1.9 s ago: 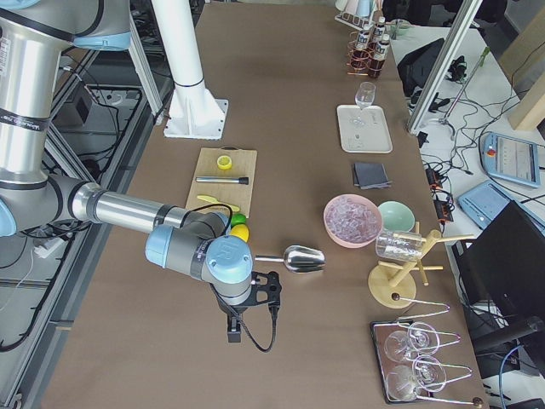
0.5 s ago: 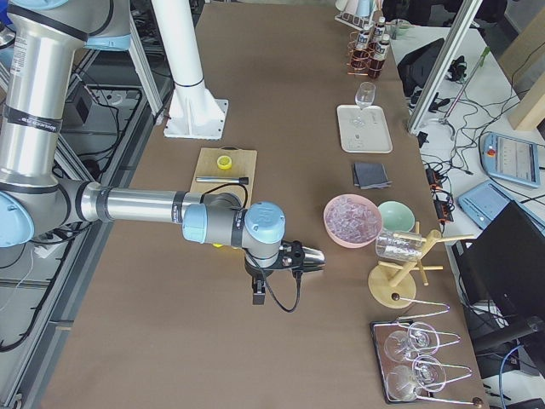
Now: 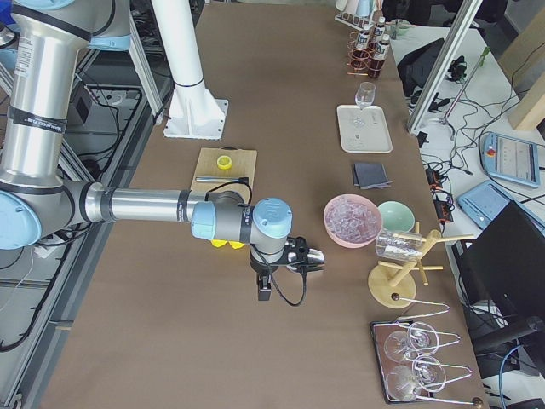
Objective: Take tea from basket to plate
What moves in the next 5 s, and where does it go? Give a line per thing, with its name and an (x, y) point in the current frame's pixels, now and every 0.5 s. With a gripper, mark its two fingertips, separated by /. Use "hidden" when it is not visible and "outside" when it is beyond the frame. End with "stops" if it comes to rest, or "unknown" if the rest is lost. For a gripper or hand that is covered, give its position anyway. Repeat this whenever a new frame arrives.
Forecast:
copper wire basket: (367, 53) (367, 53) (367, 53) (367, 53) (367, 53) (367, 53) (367, 53) (366, 51) (365, 47) (359, 45) (345, 49)
tea bottle: (379, 57) (379, 57) (379, 57) (379, 57) (379, 57) (379, 57) (379, 57) (379, 55) (380, 51) (374, 50) (359, 53)
tea bottle: (360, 48) (360, 48) (360, 48) (360, 48) (360, 48) (360, 48) (360, 48) (360, 46) (359, 42) (353, 40) (339, 43)
tea bottle: (376, 39) (376, 39) (376, 39) (376, 39) (376, 39) (376, 39) (376, 39) (374, 38) (372, 35) (366, 34) (354, 35)
robot's left gripper: outside outside/(338, 3) outside outside outside outside/(366, 3) outside/(369, 3) (384, 2)/(369, 6) (379, 5)/(374, 6) outside outside
robot's right gripper: (260, 266)/(262, 295) (261, 266)/(262, 295) (260, 267)/(261, 296) (260, 268)/(261, 297) (260, 269)/(261, 298) (260, 270)/(260, 299) (259, 271)/(260, 300) (260, 275)/(261, 304) (263, 277)/(264, 307) stops

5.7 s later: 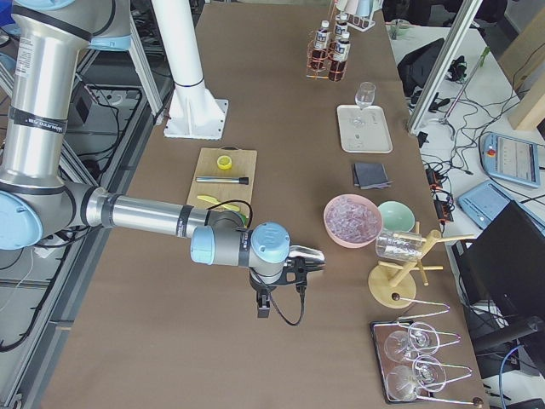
copper wire basket: (326, 53) (307, 66) (288, 79) (278, 96) (278, 106) (279, 108) (278, 109) (274, 108) stops
tea bottle: (340, 57) (321, 71) (302, 86) (292, 103) (291, 114) (292, 115) (291, 116) (287, 117) stops
tea bottle: (319, 46) (300, 59) (281, 72) (271, 89) (270, 100) (270, 102) (269, 103) (265, 102) stops
tea bottle: (338, 38) (319, 51) (300, 64) (291, 80) (291, 90) (291, 91) (290, 92) (286, 93) stops
robot's left gripper: outside (329, 1)/(324, 2) (309, 14)/(304, 15) (290, 40)/(285, 40) (281, 56)/(276, 56) (282, 59)/(277, 59) (283, 59)/(278, 59) (284, 61)/(279, 61) (285, 61)/(280, 61) stops
robot's right gripper: (261, 280)/(261, 310) (260, 280)/(261, 310) (259, 280)/(260, 310) (259, 280)/(260, 310) (259, 281)/(259, 311) (259, 281)/(259, 312) (258, 283)/(258, 313) (258, 283)/(258, 313) (260, 278)/(260, 308) (282, 243)/(276, 271) (316, 178)/(307, 199)

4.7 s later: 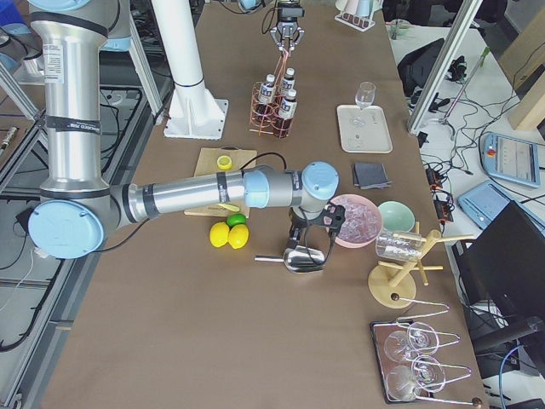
copper wire basket: (272, 105) (272, 105) (272, 105) (272, 106) (271, 107) (271, 107) (273, 107) (274, 107) (275, 106) (275, 105) (281, 94)
tea bottle: (285, 114) (285, 114) (285, 114) (285, 114) (284, 115) (284, 115) (286, 112) (296, 110) (325, 111) (355, 111) (369, 115)
tea bottle: (265, 99) (265, 99) (265, 99) (265, 100) (264, 101) (264, 101) (265, 101) (267, 101) (267, 101) (267, 100) (274, 89)
tea bottle: (285, 92) (285, 92) (285, 93) (285, 93) (284, 93) (284, 94) (286, 94) (287, 94) (287, 94) (288, 93) (294, 83)
robot's right gripper: (299, 216)/(291, 241) (320, 151)/(309, 169) (309, 113)/(297, 127) (303, 92)/(291, 105) (296, 90)/(285, 100) (291, 92)/(283, 100) (288, 94)/(284, 99) (296, 89)/(291, 94) (314, 68)/(308, 73) (343, 71)/(338, 77) (376, 93)/(372, 100)

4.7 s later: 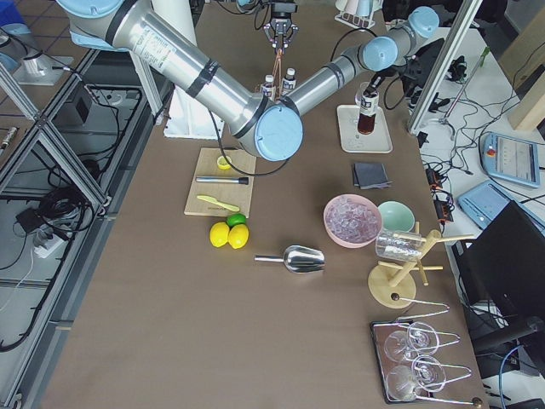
copper wire basket: (275, 105) (286, 85) (305, 65) (333, 45) (350, 33) (361, 33) (365, 38) (364, 45) stops
tea bottle: (368, 112) (370, 117) (369, 120) (364, 118) stops
tea bottle: (267, 100) (279, 81) (298, 61) (326, 41) (345, 29) (355, 28) (359, 33) (359, 41) stops
tea bottle: (288, 93) (299, 74) (317, 54) (343, 33) (358, 23) (369, 23) hidden hidden hidden (372, 34) (372, 34)
robot's left gripper: (282, 58)/(276, 57) (288, 46)/(282, 46) (308, 21)/(302, 22) outside outside outside outside outside outside outside outside
robot's right gripper: (363, 80)/(358, 87) (378, 99)/(375, 106) (370, 99)/(369, 106) (365, 99)/(364, 105) (365, 99)/(363, 106) (365, 97)/(364, 107) (370, 85)/(367, 99) (363, 83)/(361, 100) (338, 123)/(341, 141) (310, 177)/(314, 201) (276, 227)/(278, 255)

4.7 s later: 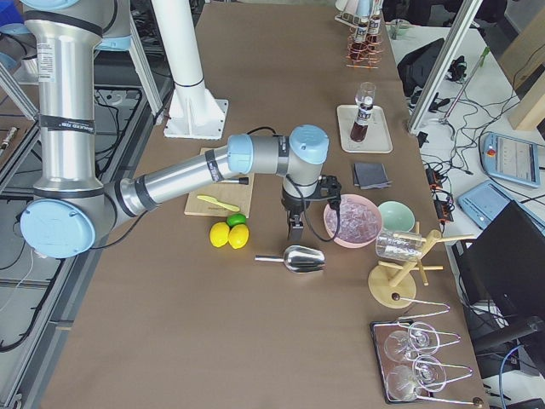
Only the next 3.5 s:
robot's left gripper: outside outside outside outside outside outside outside outside/(315, 1)
robot's right gripper: (296, 200)/(299, 226) (268, 239)/(268, 268) (260, 250)/(258, 280) (257, 261)/(253, 292) (257, 265)/(252, 296) (258, 268)/(251, 299) stops

